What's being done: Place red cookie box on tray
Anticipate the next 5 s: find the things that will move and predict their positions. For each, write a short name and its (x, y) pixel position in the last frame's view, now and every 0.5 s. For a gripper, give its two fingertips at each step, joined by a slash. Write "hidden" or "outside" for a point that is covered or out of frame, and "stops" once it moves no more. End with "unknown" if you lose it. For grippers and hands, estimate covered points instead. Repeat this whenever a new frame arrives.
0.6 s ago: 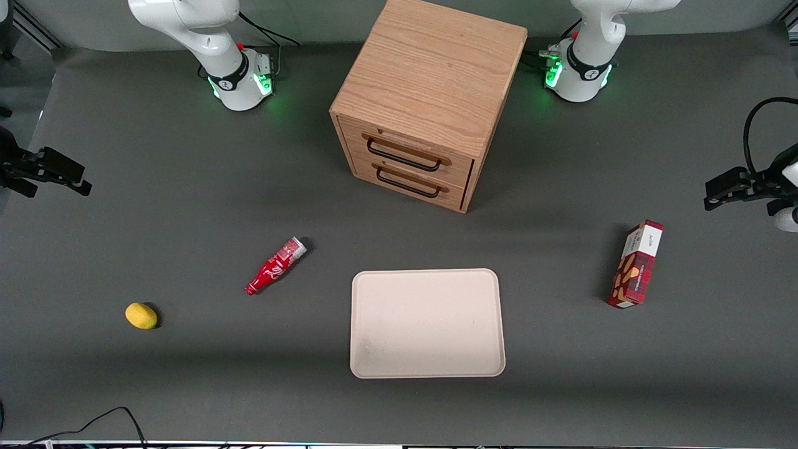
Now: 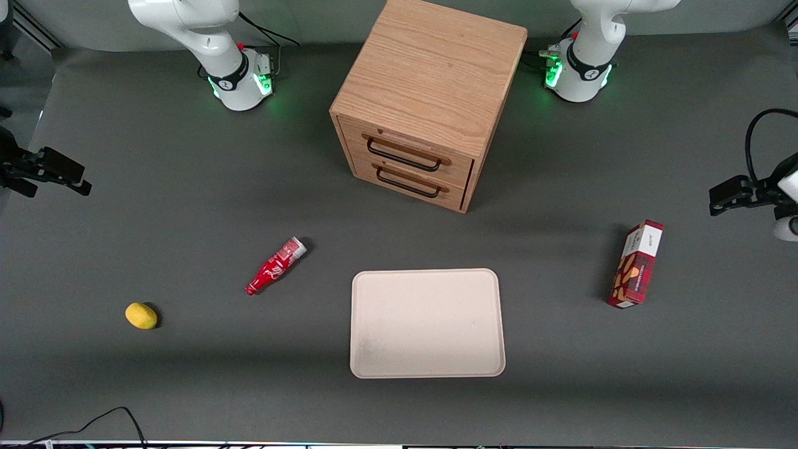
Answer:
red cookie box: (636, 264) (636, 264) (636, 264) (636, 264) (636, 264) (636, 265) (636, 266) (644, 264) (674, 245) (702, 224) (577, 242)
gripper: (712, 210)/(772, 214) (699, 232)/(750, 242) (661, 243)/(705, 254) (641, 250)/(681, 260) (628, 261)/(667, 271) (626, 265)/(663, 275) (632, 269)/(653, 275) (637, 270)/(652, 275) (675, 248)/(693, 253) (702, 229)/(724, 235) (573, 252)/(593, 254)

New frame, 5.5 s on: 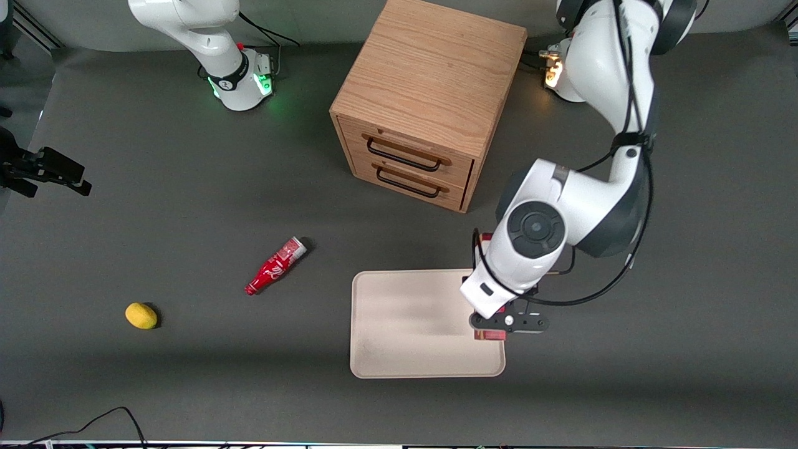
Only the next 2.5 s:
red cookie box: (493, 287) (488, 310) (486, 321) stops
gripper: (485, 295)/(502, 296) (481, 318)/(497, 318) (480, 325)/(496, 326) (476, 331)/(498, 332) (470, 330)/(508, 332) (483, 312)/(524, 314)

